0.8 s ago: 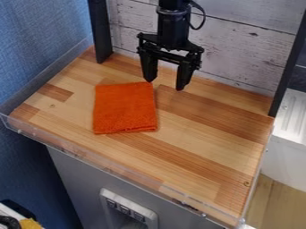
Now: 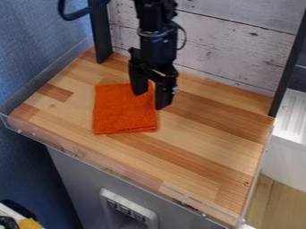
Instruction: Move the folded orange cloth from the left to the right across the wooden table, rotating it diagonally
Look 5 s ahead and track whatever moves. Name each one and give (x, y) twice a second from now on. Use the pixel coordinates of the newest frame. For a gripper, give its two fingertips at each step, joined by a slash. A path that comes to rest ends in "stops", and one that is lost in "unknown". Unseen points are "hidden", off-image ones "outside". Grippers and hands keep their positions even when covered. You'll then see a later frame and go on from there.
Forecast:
folded orange cloth: (125, 108) (125, 108) (127, 110) (129, 112) (131, 115) (143, 116) (163, 116) (177, 116) (186, 116) (187, 117) (188, 117)
black robot gripper: (138, 95)/(160, 109) (128, 88)/(144, 105) (128, 95)/(140, 109) (130, 105)/(139, 114) (132, 116)/(138, 119) (146, 121)/(151, 122) (167, 122)/(172, 124) (172, 111)/(188, 116) (169, 96)/(192, 103) (151, 75)/(180, 83) (134, 55)/(167, 64)

